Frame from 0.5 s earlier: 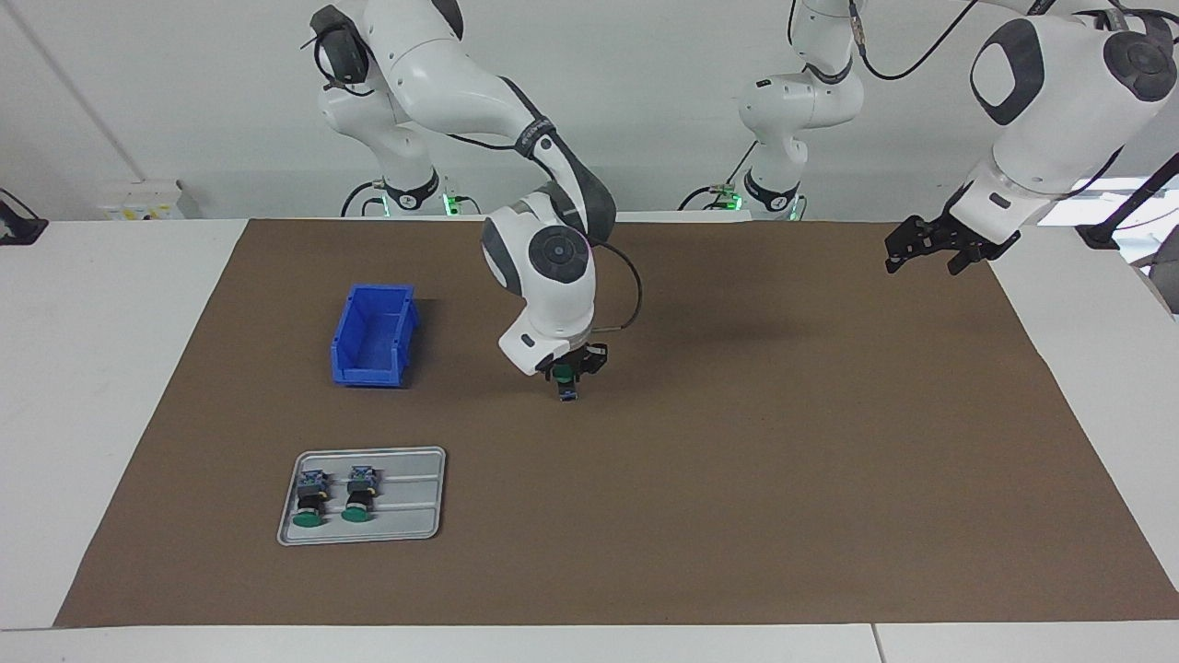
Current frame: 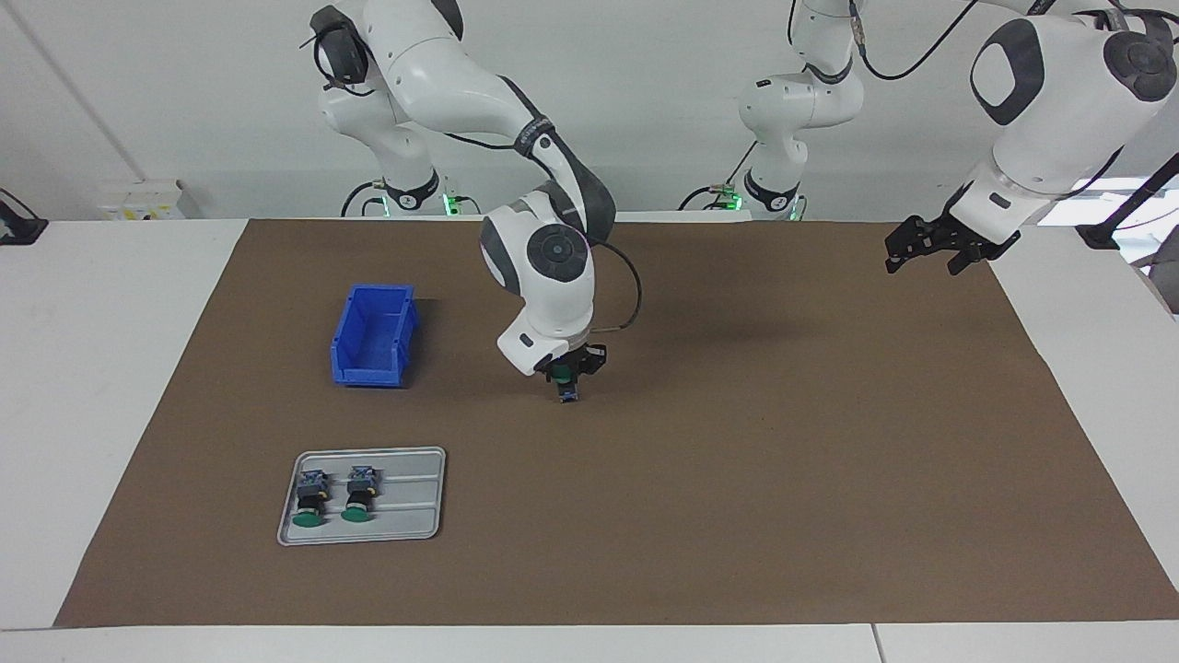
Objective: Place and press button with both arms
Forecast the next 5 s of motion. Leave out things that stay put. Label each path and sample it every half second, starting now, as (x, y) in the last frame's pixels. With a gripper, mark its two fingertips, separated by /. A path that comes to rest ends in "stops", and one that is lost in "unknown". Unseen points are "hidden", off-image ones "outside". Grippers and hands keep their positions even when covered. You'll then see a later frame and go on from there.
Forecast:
green push button: (566, 385) (495, 362) (425, 340) (365, 318) (369, 303) (368, 310) (366, 322) (372, 329) (376, 334) stops
robot's right gripper: (549, 379)/(572, 380) (495, 369)/(520, 373) (409, 333)/(433, 339) (337, 301)/(360, 311) (354, 284)/(376, 293) (343, 308)/(365, 317) (350, 306)/(371, 315) (357, 315)/(378, 323) stops

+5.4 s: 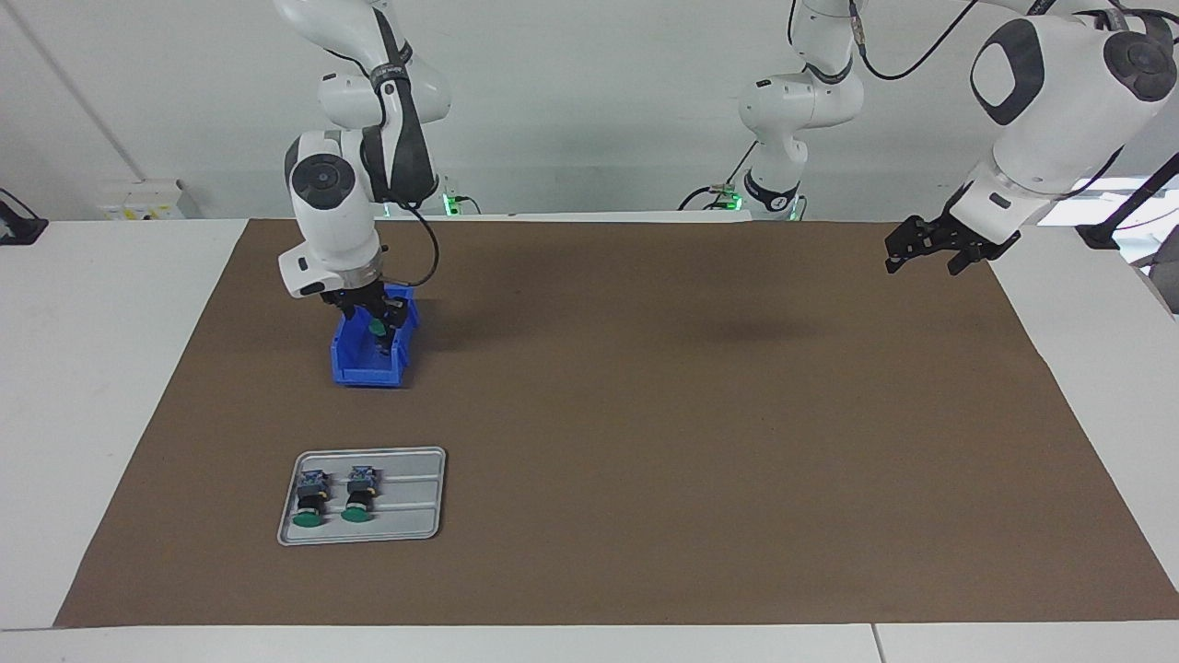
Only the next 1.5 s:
robot's right gripper: (352, 317)/(389, 330) (320, 297)/(376, 310) (313, 248)/(376, 255) (285, 196)/(353, 199)

